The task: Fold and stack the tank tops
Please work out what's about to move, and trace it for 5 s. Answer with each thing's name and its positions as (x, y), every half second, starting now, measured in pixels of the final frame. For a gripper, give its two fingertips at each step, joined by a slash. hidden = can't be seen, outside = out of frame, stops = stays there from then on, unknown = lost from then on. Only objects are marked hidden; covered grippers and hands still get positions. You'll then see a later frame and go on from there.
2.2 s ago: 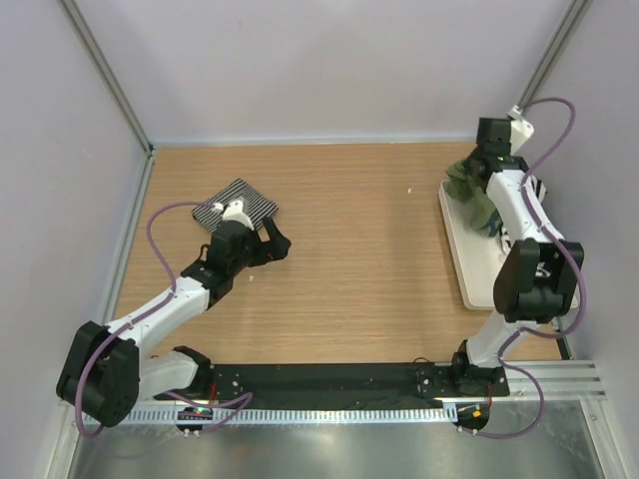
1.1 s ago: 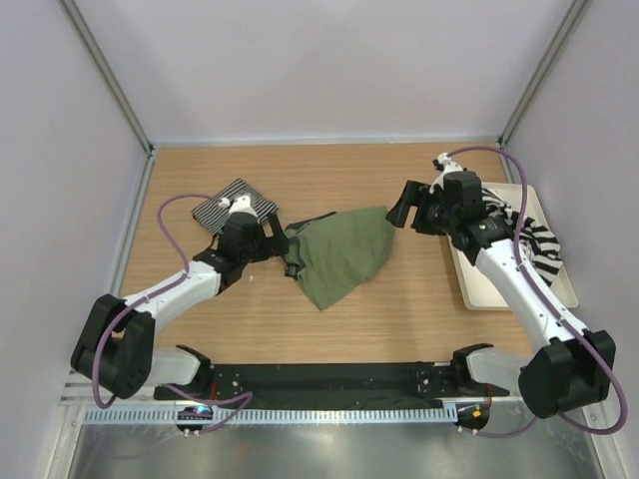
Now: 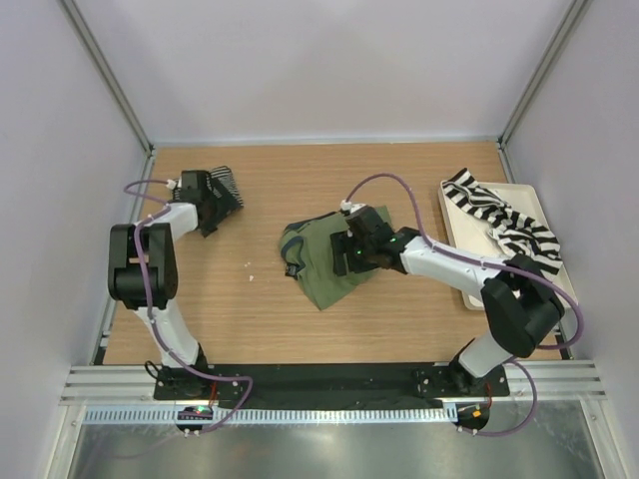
green printed tank top: (335, 252) (333, 259) (330, 266) (321, 279) (321, 279) (324, 276) (334, 270) (334, 271) (335, 271) (342, 269) (342, 270)
robot's left gripper: (219, 226)/(240, 207) (231, 229)/(257, 210) (239, 245)/(263, 225) (256, 248)/(281, 235) (241, 248)/(263, 235) (251, 253)/(272, 241) (265, 252)/(286, 242) (268, 250)/(289, 242) stops
robot's right gripper: (335, 270)/(357, 265) (299, 284)/(315, 276) (295, 311)/(296, 311) (303, 294)/(319, 283) (293, 289)/(307, 281) (342, 266)/(342, 266) (390, 263)/(412, 268) (364, 264)/(384, 260) (384, 250)/(385, 250) (416, 245)/(443, 255) (403, 267)/(424, 271)

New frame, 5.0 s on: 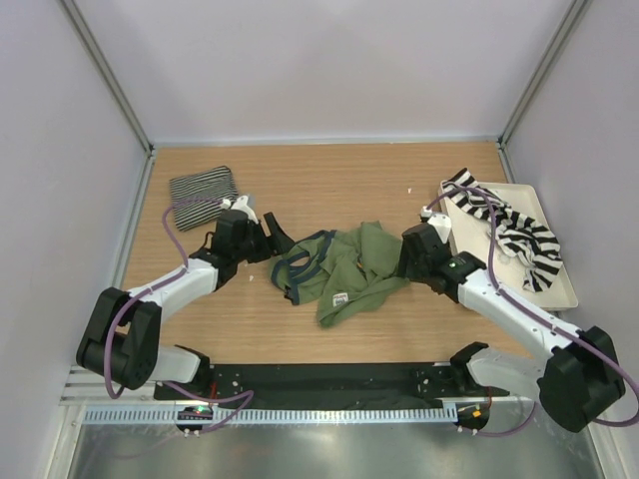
green printed tank top: (341, 270) (341, 270) (344, 270) (368, 267) (378, 268) (379, 268) (387, 258) (389, 235) (348, 204) (318, 198) (346, 184)
robot's left gripper: (272, 249)/(293, 242) (274, 250)/(295, 243) (285, 247)/(307, 243) (317, 232)/(341, 233) (365, 235)/(387, 249) (390, 247)/(406, 263) (377, 226)/(380, 228) (331, 198)/(332, 198) (256, 126)/(257, 126) (202, 171)/(203, 171) (236, 132)/(236, 132)
robot's right gripper: (403, 267)/(424, 271) (398, 276)/(418, 279) (418, 256)/(419, 256) (475, 208)/(476, 208) (475, 202)/(475, 202) (474, 205)/(475, 205) (485, 200)/(485, 200) (487, 192)/(488, 192) (469, 131)/(469, 131) (506, 134)/(507, 134) (448, 94)/(448, 94)

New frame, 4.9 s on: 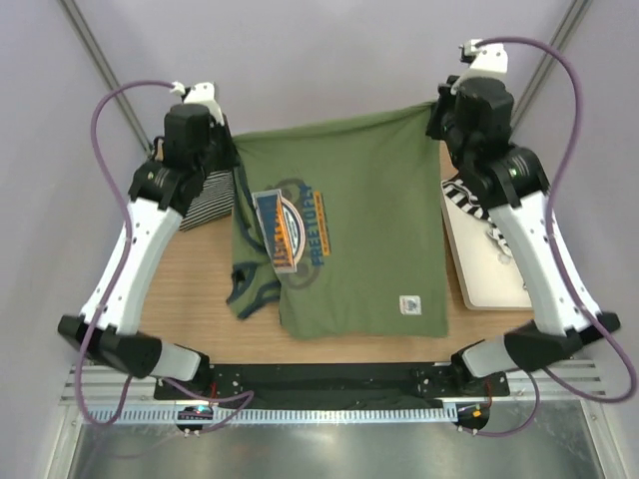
green printed tank top: (344, 228) (342, 149) (342, 212) (355, 281) (356, 259) (356, 241) stops
folded thin-striped tank top: (205, 198) (205, 198) (205, 198) (205, 198) (205, 198) (205, 197) (205, 197) (199, 191) (194, 187) stops
robot's left gripper: (235, 148)/(235, 147) (231, 109)/(231, 109) (179, 179)/(179, 180) (268, 198)/(269, 198) (294, 195)/(295, 195) (260, 175)/(291, 169) (237, 223)/(254, 215) (210, 216)/(225, 205) (249, 224)/(273, 216) (281, 237)/(287, 235) (245, 211)/(245, 210)
robot's right gripper: (439, 106)/(440, 106) (482, 72)/(482, 72) (543, 159)/(543, 159) (474, 173)/(475, 173) (446, 182)/(447, 182) (432, 165)/(453, 179) (428, 181)/(443, 190) (408, 195)/(423, 203) (395, 206)/(411, 213) (377, 249)/(394, 252) (373, 274)/(390, 275)

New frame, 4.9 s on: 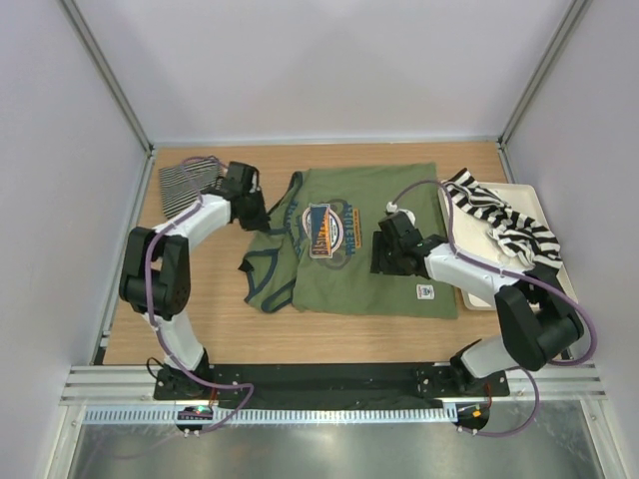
green printed tank top: (356, 241) (350, 241) (349, 241) (349, 241) (349, 241) (346, 243) (325, 251) (322, 252) stops
robot's left gripper: (268, 226)/(268, 226) (210, 188)/(231, 176) (233, 242)/(258, 231) (243, 288)/(265, 274) (260, 306)/(272, 298) (227, 291)/(228, 290) (188, 295)/(189, 294) (175, 295)/(191, 264) (223, 299)/(252, 278) (244, 318)/(273, 304) (252, 330)/(271, 322)
robot's right gripper: (373, 268)/(390, 270) (375, 278)/(393, 279) (384, 272)/(401, 273) (385, 266)/(403, 268) (392, 261)/(412, 265) (416, 273)/(430, 279) (419, 281)/(433, 288) (421, 293)/(436, 301) (420, 317)/(436, 326) (425, 326)/(426, 327) (424, 316)/(424, 316)

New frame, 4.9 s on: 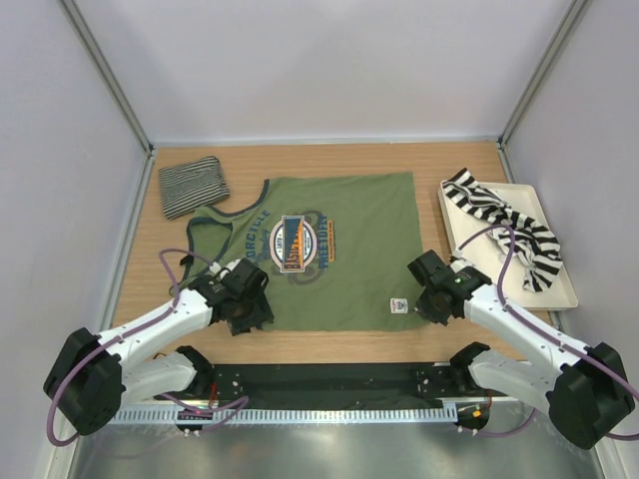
green printed tank top: (318, 253) (318, 250) (318, 246) (318, 243) (318, 240) (318, 237) stops
robot's left gripper: (251, 329)/(271, 320) (263, 328)/(263, 328) (272, 305)/(273, 305) (268, 289)/(268, 288) (271, 269)/(271, 269) (270, 256)/(271, 256) (271, 249)/(272, 248) (274, 236)/(275, 236) (261, 232)/(275, 226) (243, 240)/(257, 232) (205, 257)/(228, 235)
robot's right gripper: (424, 315)/(424, 315) (428, 313)/(428, 313) (432, 288)/(432, 288) (438, 263)/(438, 263) (434, 250)/(434, 250) (434, 240)/(434, 240) (432, 231)/(432, 231) (423, 222)/(428, 224) (420, 237)/(435, 245) (418, 269)/(433, 277) (427, 273)/(427, 273)

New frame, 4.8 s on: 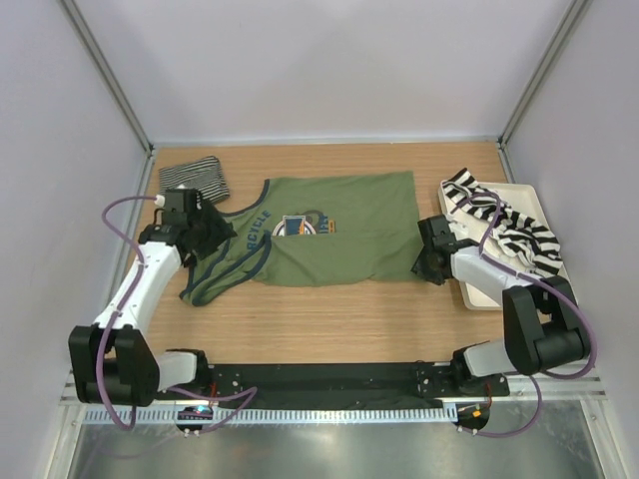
robot's left gripper: (219, 247)/(235, 233) (201, 280)/(221, 259) (202, 307)/(217, 287) (212, 317)/(213, 314) (195, 283)/(195, 282) (190, 274)/(190, 273) (181, 283)/(194, 253) (190, 246)/(203, 217) (210, 230)/(220, 215) (210, 218)/(211, 217) (203, 221)/(213, 214)
robot's right gripper: (419, 273)/(428, 278) (439, 272)/(439, 272) (442, 267)/(442, 267) (439, 266)/(439, 266) (439, 266)/(439, 266) (440, 268)/(440, 269) (443, 275)/(443, 275) (439, 268)/(450, 275) (431, 239)/(441, 245) stops

